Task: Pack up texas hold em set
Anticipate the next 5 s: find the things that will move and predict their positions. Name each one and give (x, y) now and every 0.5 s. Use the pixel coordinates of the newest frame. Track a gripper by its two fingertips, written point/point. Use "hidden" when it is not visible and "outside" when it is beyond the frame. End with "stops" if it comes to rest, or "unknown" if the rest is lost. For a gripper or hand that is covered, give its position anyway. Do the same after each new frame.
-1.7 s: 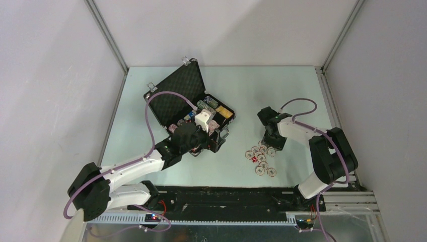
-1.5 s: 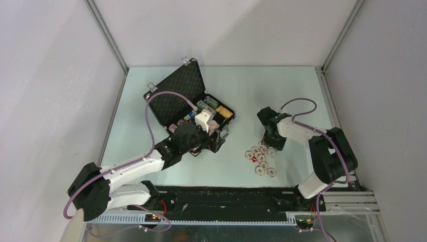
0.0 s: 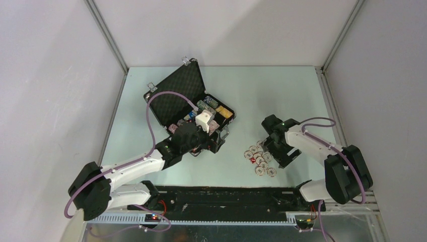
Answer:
white and red poker chip: (261, 148) (261, 148) (261, 148) (261, 148) (261, 148) (261, 148) (256, 142) (250, 139) (247, 140) (244, 142) hidden
robot's left gripper: (209, 130)/(224, 140) (209, 130)/(224, 140) (209, 130)/(224, 139) (208, 129)/(223, 138) (207, 128)/(223, 137) (208, 129)/(224, 138) (227, 134)/(237, 139) (230, 140)/(241, 144) (235, 140)/(245, 144) (243, 143)/(243, 143) (231, 136)/(231, 136)
robot's right gripper: (267, 152)/(280, 166) (267, 148)/(277, 164) (266, 150)/(275, 165) (264, 150)/(270, 160) (266, 151)/(270, 157) (267, 144)/(271, 151) (253, 138)/(258, 145) (248, 135)/(252, 142) (243, 136)/(246, 144) (240, 138)/(243, 146) (256, 126)/(262, 141)

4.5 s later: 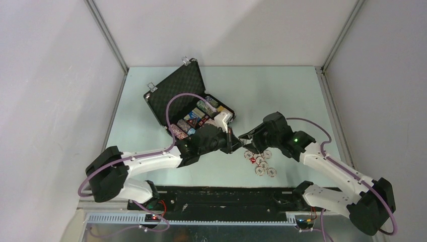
robot's left gripper: (243, 143)/(243, 143) (229, 134)/(229, 134) (220, 114)/(220, 114) (219, 117)/(219, 117) (215, 113)/(215, 113) (211, 111)/(214, 113) (210, 111)/(213, 113) (201, 104)/(213, 109) (186, 109)/(205, 110) (189, 124)/(206, 126) (187, 127)/(203, 130)
robot's right gripper: (240, 138)/(243, 145) (260, 125)/(266, 140) (274, 127)/(282, 140) (274, 131)/(282, 144) (275, 130)/(283, 142) (275, 130)/(283, 142) (275, 130)/(286, 146) (275, 145)/(290, 156) (271, 140)/(285, 147) stops

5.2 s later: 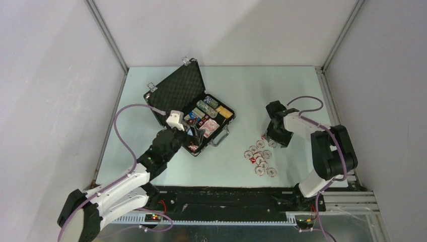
red die: (264, 136) (238, 130) (232, 130) stops
white and red poker chip: (272, 144) (272, 143) (272, 143) (271, 143) (270, 142) (264, 140) (255, 139) (254, 139) (252, 139) (250, 139) (248, 138)
white and red poker chip: (260, 144) (260, 144) (260, 144) (260, 144) (260, 144) (257, 144) (251, 144) (249, 145) stops
robot's left gripper: (187, 126)/(204, 129) (188, 126)/(204, 129) (188, 126)/(205, 130) (192, 129)/(208, 133) (192, 129)/(208, 133) (193, 128)/(208, 133) (193, 128)/(208, 133) (193, 128)/(208, 133) (200, 129)/(214, 133) (207, 131)/(221, 137) (201, 131)/(217, 137)
robot's right gripper: (270, 141)/(281, 146) (267, 139)/(279, 145) (269, 142)/(274, 143) (267, 143)/(278, 147) (266, 141)/(275, 144) (263, 139)/(271, 141) (251, 138)/(261, 141) (253, 139)/(260, 140) (247, 134)/(253, 136) (247, 138)/(262, 141) (245, 138)/(254, 140)

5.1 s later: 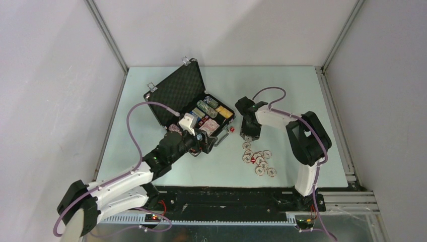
white and red poker chip: (248, 138) (245, 138) (242, 138) (240, 137) (235, 138) (229, 141) stops
robot's left gripper: (201, 130)/(216, 137) (203, 131)/(218, 139) (206, 136)/(220, 144) (204, 133)/(219, 140) (204, 133)/(219, 140) (205, 135)/(219, 141) (198, 142)/(214, 146) (187, 133)/(204, 136) (176, 132)/(194, 132) (168, 127)/(185, 125) (155, 126)/(164, 126)
robot's right gripper: (245, 138)/(252, 140) (241, 138)/(246, 139) (236, 135)/(251, 139) (236, 136)/(245, 137) (237, 137)/(242, 137) (232, 138)/(243, 140) (233, 135)/(243, 135) (229, 128)/(236, 126) (230, 130)/(235, 128) (230, 128)/(232, 127) (232, 132)/(235, 131)

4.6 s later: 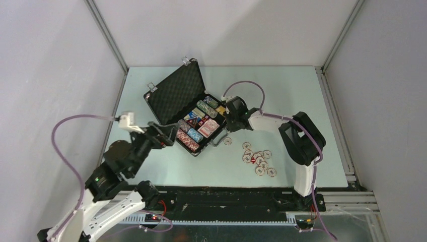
robot's left gripper: (163, 125)/(179, 123) (156, 126)/(163, 127) (160, 125)/(163, 129) (157, 126)/(158, 132) (156, 130)/(157, 137) (157, 135)/(168, 137) (152, 135)/(169, 135) (158, 137)/(177, 141) (161, 138)/(179, 143) stops
robot's right gripper: (230, 129)/(232, 128) (233, 131)/(235, 130) (236, 127)/(238, 126) (237, 127)/(239, 127) (235, 127)/(237, 126) (220, 126)/(222, 125) (205, 128)/(207, 126) (201, 134)/(203, 133) (199, 140)/(204, 136) (211, 139)/(220, 135) (247, 155)/(255, 155)

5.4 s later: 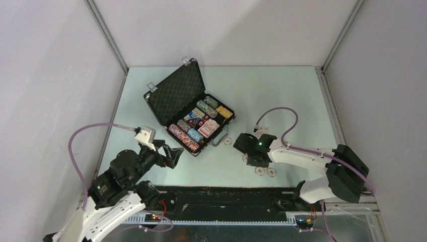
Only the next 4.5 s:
robot's left gripper: (165, 140)/(183, 147) (166, 140)/(183, 147) (166, 140)/(184, 147) (167, 140)/(184, 148) (167, 140)/(184, 148) (167, 140)/(184, 148) (166, 140)/(184, 148) (167, 140)/(184, 147) (165, 139)/(184, 143) (149, 133)/(168, 127)
robot's right gripper: (254, 162)/(261, 163) (249, 160)/(255, 162) (252, 160)/(254, 160) (231, 143)/(233, 143) (200, 134)/(202, 133) (200, 136)/(202, 135) (196, 138)/(209, 134) (209, 135)/(215, 134) (209, 129)/(215, 127) (205, 131)/(209, 129)

